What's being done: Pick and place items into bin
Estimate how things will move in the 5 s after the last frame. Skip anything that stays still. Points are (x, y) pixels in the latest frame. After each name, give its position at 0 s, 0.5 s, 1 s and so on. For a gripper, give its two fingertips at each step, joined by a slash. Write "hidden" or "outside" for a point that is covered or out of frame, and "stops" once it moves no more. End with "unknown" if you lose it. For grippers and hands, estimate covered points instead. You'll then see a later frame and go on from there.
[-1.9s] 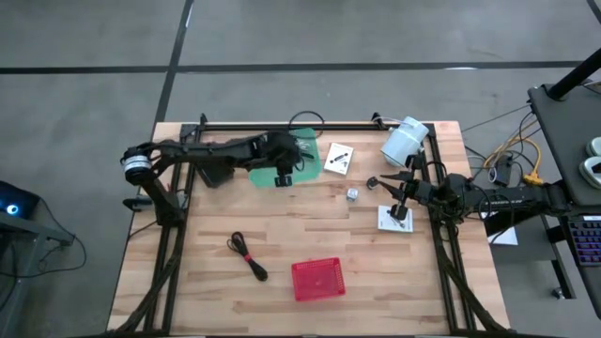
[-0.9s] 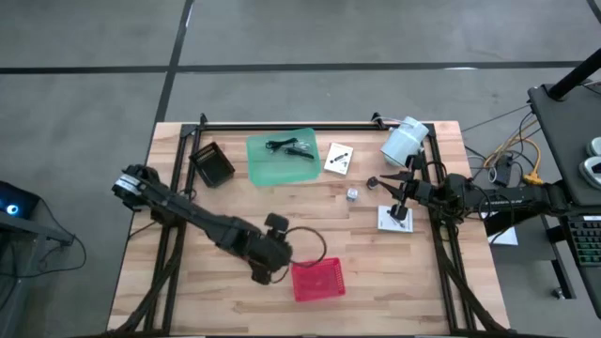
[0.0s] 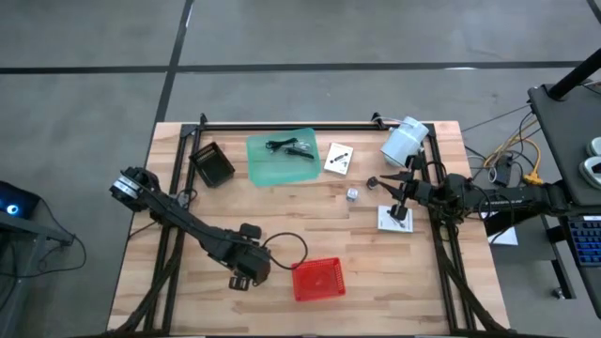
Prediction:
black coiled cable with red tie: hidden (247, 256) (248, 256) (250, 256) (257, 253) (263, 248) (271, 239) (280, 229) (291, 219) (303, 208) (312, 200)
robot's left gripper: (256, 257)/(253, 268) (257, 261)/(254, 272) (255, 263)/(252, 272) (255, 265)/(255, 267) (263, 262)/(263, 263) (268, 257)/(268, 258) (274, 245)/(274, 246) (283, 236)/(283, 237) (300, 226)/(300, 227) (310, 211)/(310, 212) (324, 197)/(325, 198)

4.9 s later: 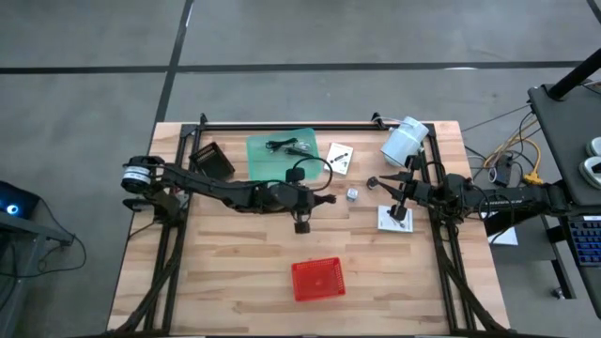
black coiled cable with red tie: (312, 200) (315, 199) (315, 193) (313, 183) (307, 171) (298, 165) (292, 158) (287, 152) (286, 152) (286, 155) (286, 158)
robot's left gripper: (323, 199)/(323, 200) (326, 196)/(326, 198) (322, 193)/(322, 194) (321, 177)/(321, 178) (314, 170)/(314, 171) (301, 154)/(301, 155) (291, 143)/(291, 144) (289, 145)/(289, 146) (290, 149)/(290, 150) (289, 151)/(289, 152) (289, 145)/(293, 152)

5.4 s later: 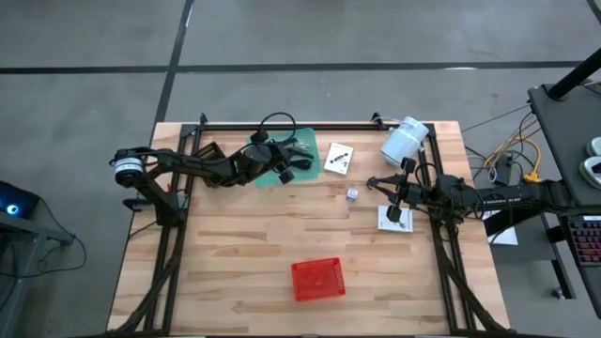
small white charger cube: (352, 194) (352, 194) (352, 194) (352, 194) (352, 194) (352, 194) (352, 194) (352, 194) (351, 193) (347, 192) (337, 189)
robot's right gripper: (371, 184)/(372, 181) (371, 184)/(373, 180) (366, 185)/(370, 173) (360, 197)/(365, 184) (359, 203)/(364, 189) (353, 203)/(357, 190) (347, 203)/(351, 189) (347, 198)/(352, 187) (348, 196)/(351, 189) (342, 194)/(345, 187) (328, 190)/(331, 182)

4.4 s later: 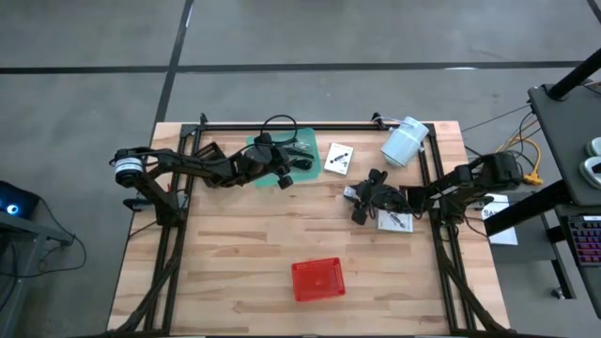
small white charger cube: (349, 192) (339, 189) (329, 186) (322, 185) (317, 184) stops
robot's left gripper: (292, 150)/(296, 158) (292, 150)/(296, 158) (300, 158)/(303, 166) (308, 176)/(307, 185) (308, 176)/(308, 185) (310, 178)/(309, 188) (314, 178)/(312, 187) (314, 179)/(313, 189) (314, 179)/(313, 191) stops
robot's right gripper: (345, 195)/(348, 188) (331, 189)/(334, 182) (324, 189)/(326, 181) (319, 186)/(322, 178) (313, 187)/(314, 179) stops

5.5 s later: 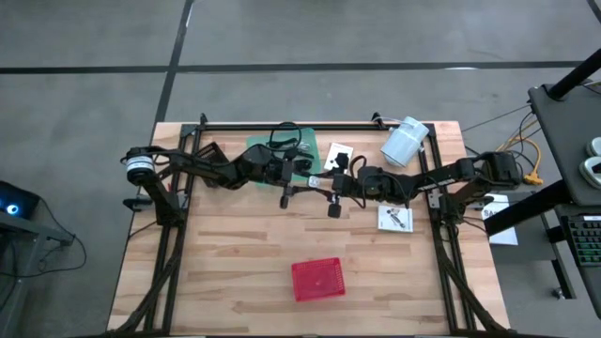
small white charger cube: (314, 182) (313, 181) (311, 181) (303, 176) (292, 169) (269, 164) (248, 161) hidden hidden hidden hidden
robot's left gripper: (317, 178)/(316, 187) (316, 178)/(315, 187) (314, 177)/(313, 185) (309, 174)/(309, 182) (298, 173)/(299, 180) (268, 163)/(272, 168) (251, 167)/(256, 171) (225, 163)/(232, 166) (215, 167)/(222, 169) (214, 170)/(220, 173) (214, 172)/(221, 176)
robot's right gripper: (310, 186)/(311, 178) (310, 189)/(313, 177) (318, 195)/(320, 181) (327, 200)/(328, 187) stops

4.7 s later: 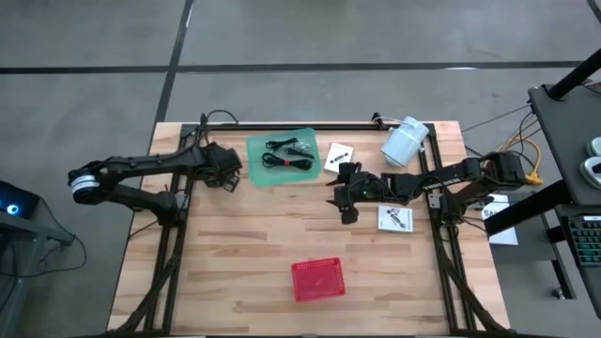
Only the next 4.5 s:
robot's left gripper: (214, 171)/(220, 175) (213, 172)/(222, 177) (215, 164)/(224, 170) (256, 151)/(262, 160) (264, 144)/(269, 154) (266, 147)/(271, 157) stops
robot's right gripper: (326, 199)/(326, 186) (326, 199)/(326, 186) (325, 199)/(325, 185) (333, 183)/(337, 170) (353, 178)/(361, 169) (364, 180)/(374, 173) (369, 182)/(379, 176) stops

